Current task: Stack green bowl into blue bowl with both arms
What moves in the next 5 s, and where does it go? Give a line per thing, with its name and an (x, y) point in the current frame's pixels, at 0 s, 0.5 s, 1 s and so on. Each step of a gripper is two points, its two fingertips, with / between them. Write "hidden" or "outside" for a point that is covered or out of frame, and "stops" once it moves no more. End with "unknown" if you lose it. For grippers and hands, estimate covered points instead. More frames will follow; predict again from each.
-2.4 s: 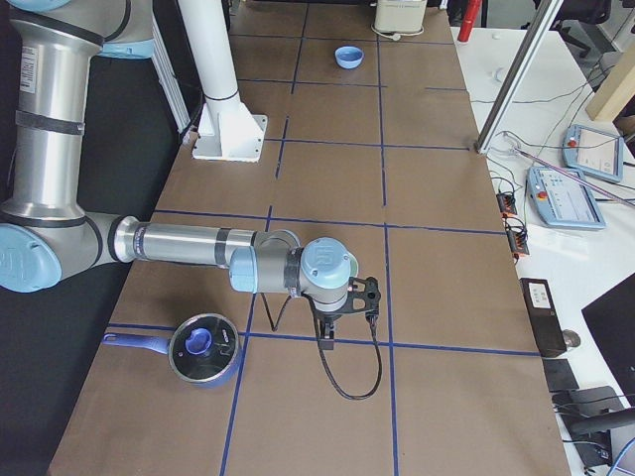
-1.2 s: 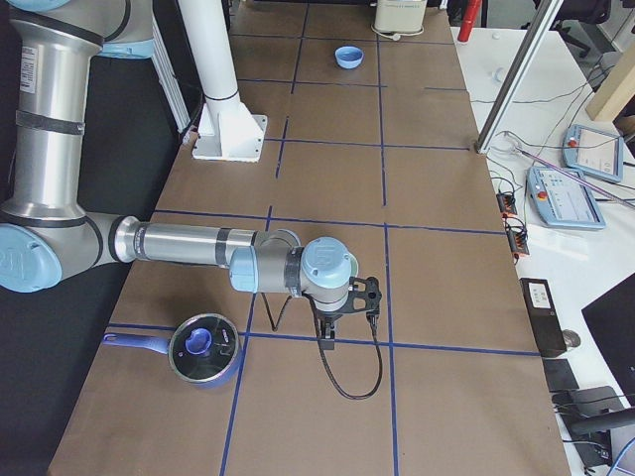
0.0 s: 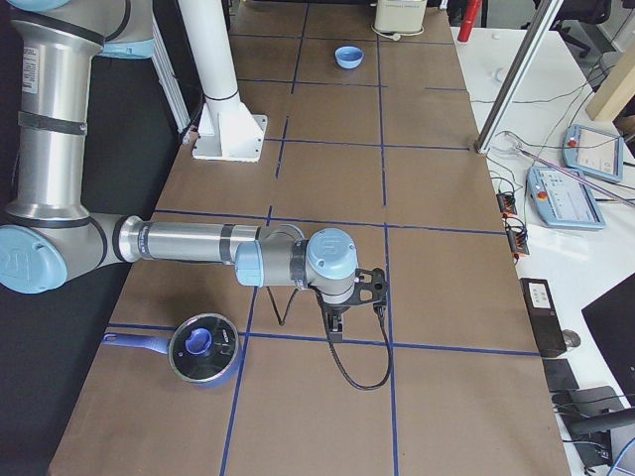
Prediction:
blue bowl: (348, 58) (348, 58) (348, 58) (348, 58) (348, 58) (348, 58) (350, 57) (354, 66) (360, 93) (359, 112) (354, 126)
robot's left gripper: outside/(356, 0) outside/(360, 4) (363, 13)/(360, 20) (355, 34)/(355, 40) (349, 49)/(349, 55) (347, 53)/(347, 57) (346, 55)/(346, 55) (355, 57)/(355, 57) (360, 85)/(360, 85) (348, 117)/(348, 117) (345, 126)/(346, 127)
robot's right gripper: (336, 298)/(337, 334) (345, 292)/(346, 328) (347, 289)/(348, 325) (348, 288)/(347, 324) (348, 289)/(346, 325) (348, 289)/(347, 325) (349, 288)/(348, 323) (351, 282)/(350, 318) stops

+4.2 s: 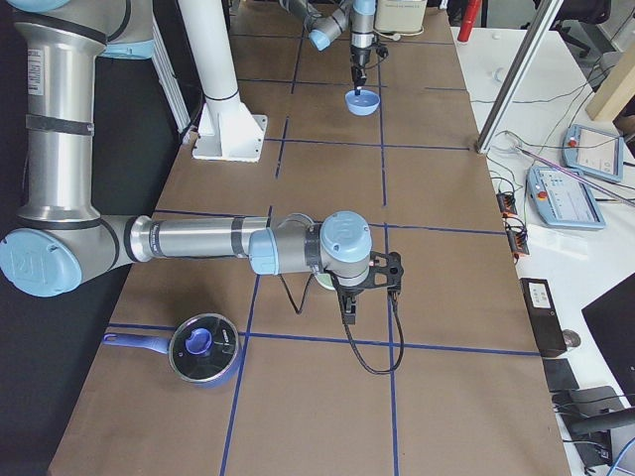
blue bowl: (362, 102) (357, 117) (353, 131) stops
green bowl: (335, 270) (335, 270) (335, 270) (335, 270) (335, 270) (335, 270) (335, 270) (335, 270) (342, 247) (355, 203) (356, 171)
robot's left gripper: (355, 98)/(356, 98) (347, 123)/(347, 124) (345, 125)/(346, 127) (349, 102)/(354, 111) (348, 68)/(351, 78) (349, 51)/(350, 61) (351, 47)/(352, 57) (353, 38)/(353, 48) (355, 34)/(355, 44) (355, 24)/(350, 34) (357, 12)/(352, 23)
robot's right gripper: (352, 279)/(351, 315) (351, 279)/(349, 315) (351, 278)/(349, 314) (350, 279)/(348, 315) (344, 275)/(340, 308) (339, 274)/(334, 304) (334, 274)/(330, 302) (338, 279)/(334, 302) (339, 276)/(338, 277) (349, 228)/(348, 229) (372, 169)/(372, 170)

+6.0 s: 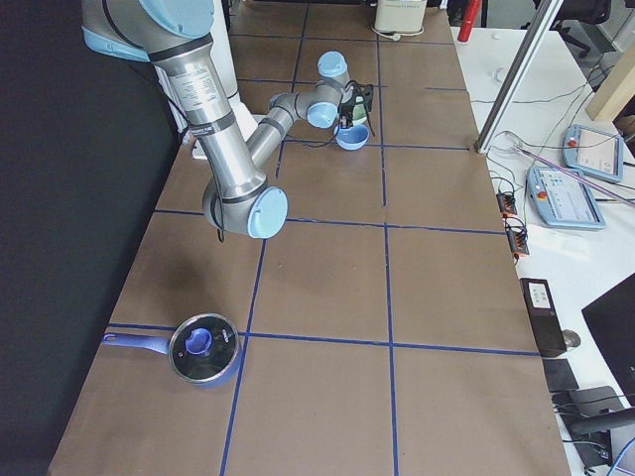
green bowl: (351, 112) (351, 120) (351, 128) hidden hidden hidden (351, 131) stops
robot's right gripper: (350, 126)/(350, 127) (355, 131)/(355, 132) (355, 130)/(355, 133) (361, 122)/(356, 141) (370, 134)/(368, 156) (375, 186)/(379, 210) (354, 250)/(359, 280) (352, 279)/(354, 313) (341, 304)/(342, 340) stops

